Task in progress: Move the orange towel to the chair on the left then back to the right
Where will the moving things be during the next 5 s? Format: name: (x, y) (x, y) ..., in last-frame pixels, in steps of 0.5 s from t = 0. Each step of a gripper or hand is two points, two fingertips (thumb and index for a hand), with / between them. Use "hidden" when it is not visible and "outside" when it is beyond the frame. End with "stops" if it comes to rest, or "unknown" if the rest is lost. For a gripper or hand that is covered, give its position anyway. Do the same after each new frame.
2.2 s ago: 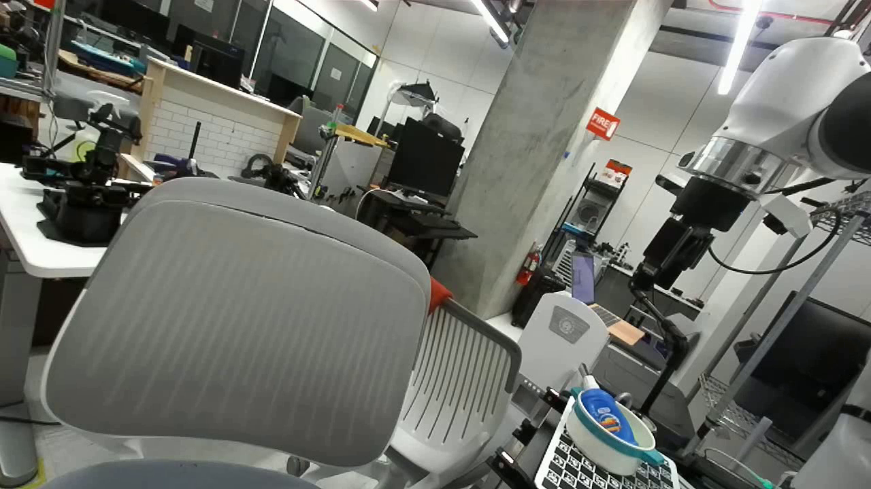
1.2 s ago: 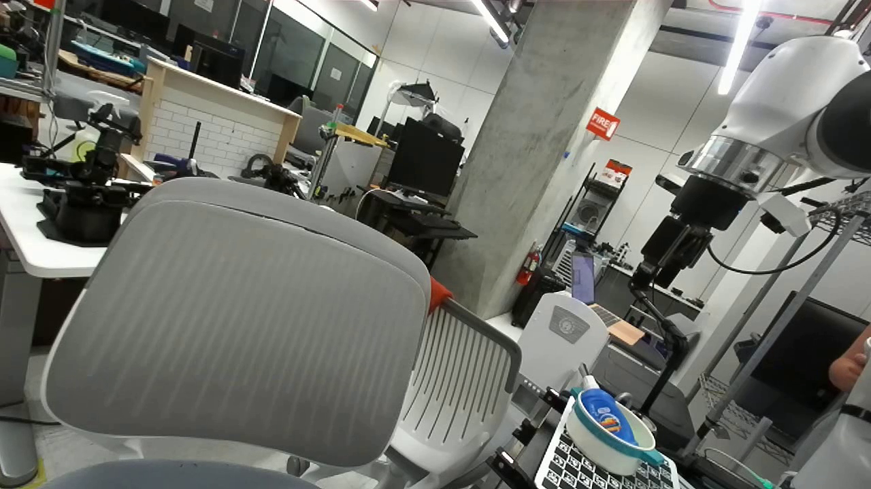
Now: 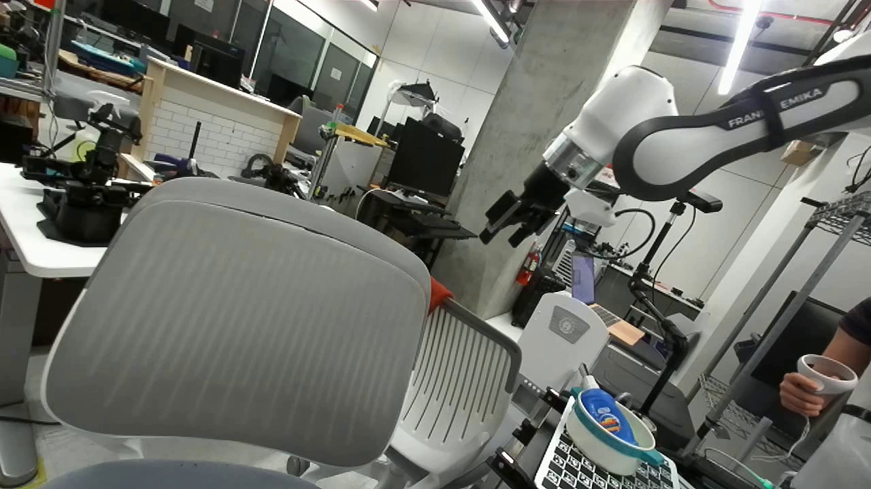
orange towel: (408, 310) (408, 310) (408, 310) (408, 310) (408, 310) (408, 310) (409, 311) (412, 314) (415, 309) (427, 285) (428, 240)
grey mesh office chair: (231, 345) (229, 344) (225, 344) (209, 342) (218, 343) (230, 344) (237, 345) stops
hand: (822, 369)/(818, 387) (805, 377)/(803, 396) (792, 387)/(790, 406) (798, 405)/(797, 426) (813, 401)/(810, 419) (804, 404)/(802, 423) (794, 406)/(793, 428) (786, 405)/(786, 426) (818, 379)/(815, 398) (847, 329)/(845, 346) (840, 328)/(842, 345)
gripper: (509, 243)/(483, 240) (466, 253)/(434, 252) (443, 264)/(409, 265) (433, 261)/(398, 261) (441, 264)/(406, 265) (450, 271)/(415, 273) (443, 275)/(420, 276) (432, 288)/(426, 288) (432, 286)/(429, 286) (461, 250)/(458, 250) (510, 179)/(507, 178)

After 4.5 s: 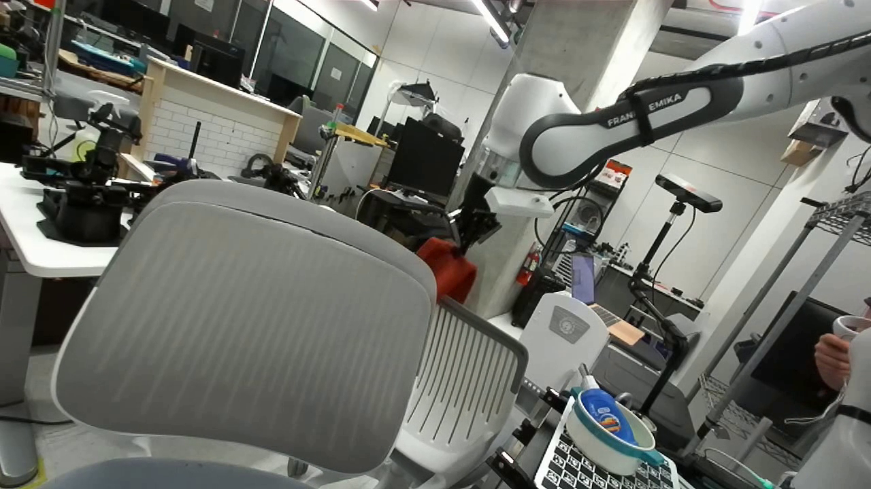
orange towel: (427, 288) (428, 243) (429, 198) (390, 200) (345, 209) (335, 225) (330, 243) (326, 260) stops
hand: (848, 329)/(845, 346) (841, 328)/(842, 345) (834, 327)/(839, 344) (834, 347)/(838, 368) (834, 370)/(838, 396) (837, 372)/(840, 396) (841, 371)/(843, 392) (845, 370)/(845, 389) (834, 363)/(841, 383) (825, 365)/(837, 389) (808, 380)/(823, 405)
gripper: (458, 255)/(455, 255) (508, 183)/(505, 182) (479, 151)/(477, 150) (421, 105)/(418, 104) (375, 165)/(372, 164) (367, 185)/(364, 185) (381, 176)/(369, 175) (417, 176)/(387, 174) (425, 190)/(392, 190) (417, 176)/(396, 179) (398, 189)/(381, 196)

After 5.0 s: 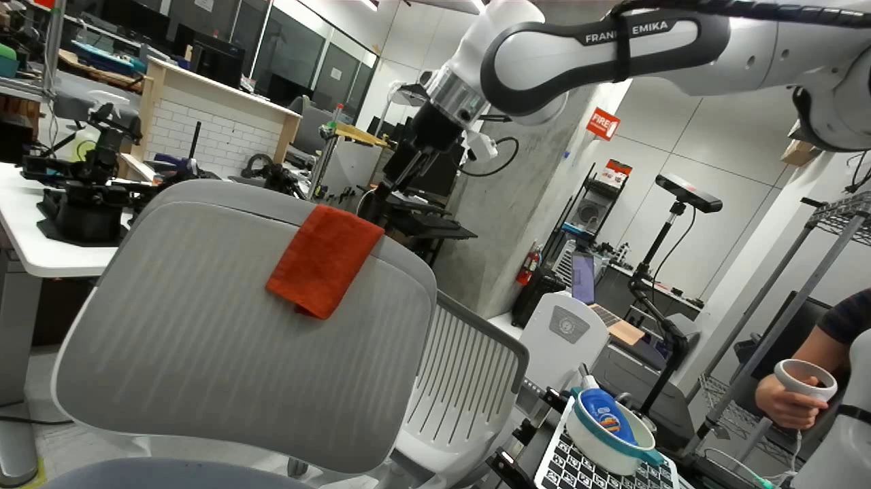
orange towel: (325, 261) (325, 261) (325, 257) (331, 241) (361, 210) (392, 179) (431, 170) (471, 201) (485, 238) (470, 260) (449, 258)
hand: (808, 380)/(823, 405) (798, 387)/(811, 412) (807, 387)/(820, 411) (833, 371)/(842, 394) (839, 354)/(845, 374) (844, 336)/(849, 354) (849, 327)/(851, 344) (845, 338)/(844, 356) (837, 356)/(832, 375) (835, 366)/(833, 386) (830, 371)/(828, 392)
gripper: (398, 189)/(381, 196) (370, 203)/(350, 212) (342, 227)/(330, 233) (335, 221)/(334, 222) (347, 164)/(347, 164) (393, 110)/(393, 110) (457, 123)/(457, 123) (494, 160)/(494, 160) (500, 201)/(500, 201) (477, 228)/(477, 228) (456, 221)/(455, 221)

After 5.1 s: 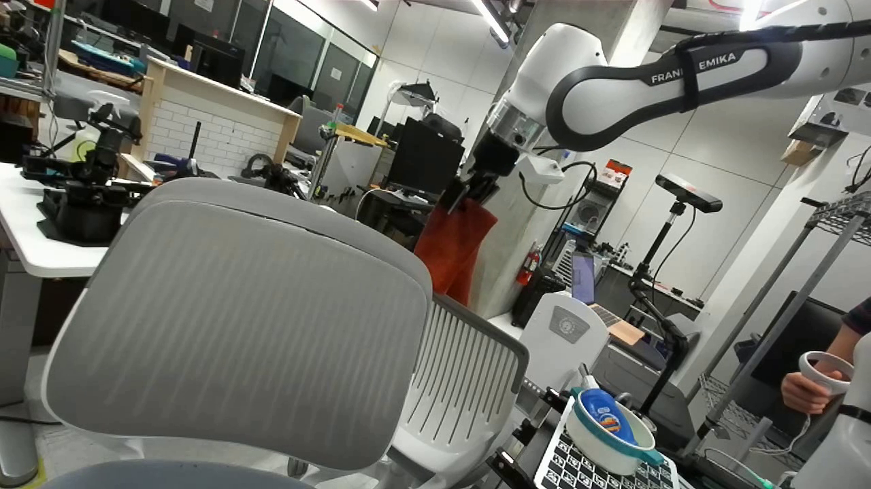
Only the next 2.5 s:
orange towel: (446, 258) (433, 274) (431, 283) (423, 293) (414, 304) (407, 312)
gripper: (453, 220)/(453, 220) (436, 237)/(436, 237) (436, 247)/(436, 247) (446, 245)/(438, 247) (475, 224)/(454, 228) (496, 212)/(472, 214)

